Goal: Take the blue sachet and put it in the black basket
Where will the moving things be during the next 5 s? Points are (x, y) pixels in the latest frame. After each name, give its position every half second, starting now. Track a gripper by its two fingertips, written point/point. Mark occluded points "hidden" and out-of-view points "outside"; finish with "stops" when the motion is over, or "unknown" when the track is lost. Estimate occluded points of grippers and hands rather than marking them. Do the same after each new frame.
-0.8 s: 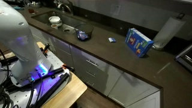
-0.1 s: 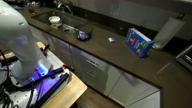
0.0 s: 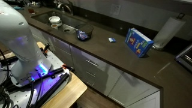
small blue sachet: (112, 40) (112, 39) (112, 39) (111, 36) (110, 34) (110, 33) (109, 30) (109, 29) (109, 26) (109, 22) hidden
black robot gripper: outside outside (91, 6)/(100, 8) (96, 6)/(105, 9) (100, 8)/(108, 11) (100, 15)/(108, 19) (100, 21)/(108, 25) (104, 24)/(109, 29) (107, 25)/(111, 28) (108, 22)/(110, 24) outside

